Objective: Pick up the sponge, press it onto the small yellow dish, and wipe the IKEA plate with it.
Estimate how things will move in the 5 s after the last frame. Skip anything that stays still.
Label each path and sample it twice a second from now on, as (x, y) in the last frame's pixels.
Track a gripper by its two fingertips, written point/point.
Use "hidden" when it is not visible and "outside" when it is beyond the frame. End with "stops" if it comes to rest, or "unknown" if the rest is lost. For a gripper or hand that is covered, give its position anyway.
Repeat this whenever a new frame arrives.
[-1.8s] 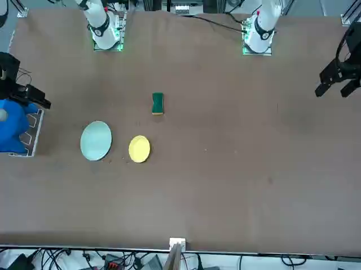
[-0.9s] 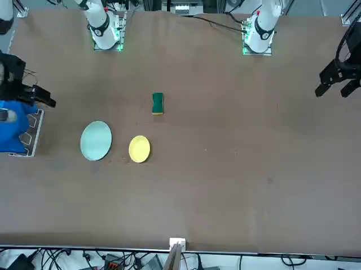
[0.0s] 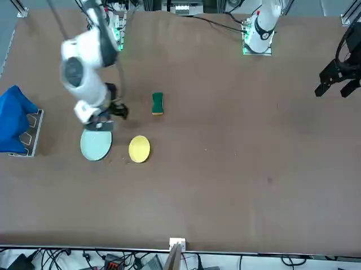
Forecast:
green and yellow sponge: (158, 104) (158, 104) (158, 104) (158, 104) (157, 104) (156, 107) (150, 115) (141, 128) (138, 138) (139, 143) (141, 146)
left gripper: (108, 118)/(125, 118) (133, 111)/(147, 111) (152, 105)/(164, 105) (154, 103)/(162, 103) (154, 103)/(161, 103) (153, 106)/(160, 106) (147, 113)/(154, 113) (137, 127)/(145, 127) (134, 137)/(142, 137) (136, 141)/(143, 141) (137, 144)/(144, 144)

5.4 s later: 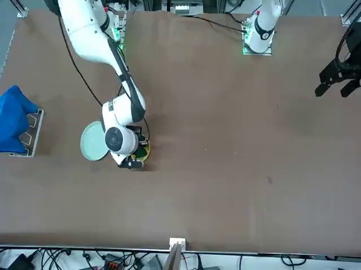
green and yellow sponge: (142, 148) (141, 148) (141, 149) (140, 149) (136, 149) (114, 142) (98, 138) (99, 134) (96, 134) (90, 138) (91, 143)
left gripper: (138, 146)/(145, 146) (138, 146)/(145, 146) (137, 146)/(144, 146) (136, 147)/(143, 147) (133, 147)/(140, 147) (110, 140)/(118, 140) (94, 136)/(101, 137) (96, 133)/(103, 134) (92, 133)/(99, 133) (87, 137)/(94, 137) (88, 142)/(95, 142)

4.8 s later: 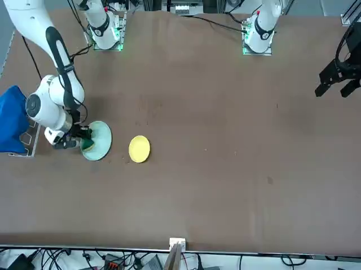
green and yellow sponge: (87, 140) (94, 147) (100, 149) (103, 144) (103, 136) (92, 133) (88, 139) (90, 147) (97, 148) (102, 141) (99, 133)
left gripper: (84, 138)/(91, 138) (92, 146)/(98, 147) (98, 148)/(104, 149) (100, 143)/(107, 144) (99, 134)/(106, 135) (89, 132)/(96, 132) (85, 137)/(91, 138) (87, 146)/(94, 147) (95, 147)/(101, 148) (100, 140)/(107, 141) (96, 132)/(103, 133)

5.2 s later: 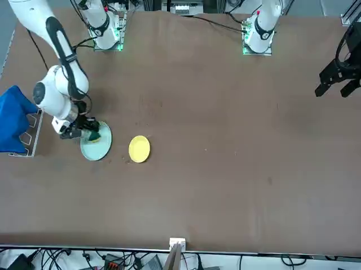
green and yellow sponge: (95, 132) (90, 137) (94, 145) (96, 134) (107, 116) (130, 110) (147, 105) (153, 106) (153, 109) stops
left gripper: (91, 130)/(98, 131) (87, 136)/(94, 136) (91, 143)/(98, 144) (92, 132)/(100, 133) (103, 115)/(111, 116) (127, 108)/(134, 109) (144, 103)/(151, 104) (150, 104)/(157, 105) (149, 108)/(160, 109) (145, 112)/(159, 113) (121, 124)/(138, 124)

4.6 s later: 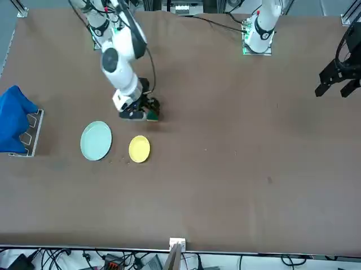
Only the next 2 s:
left gripper: (143, 113)/(159, 114) (113, 127)/(131, 128) (86, 120)/(106, 121) (58, 113)/(80, 114) (31, 106)/(54, 107)

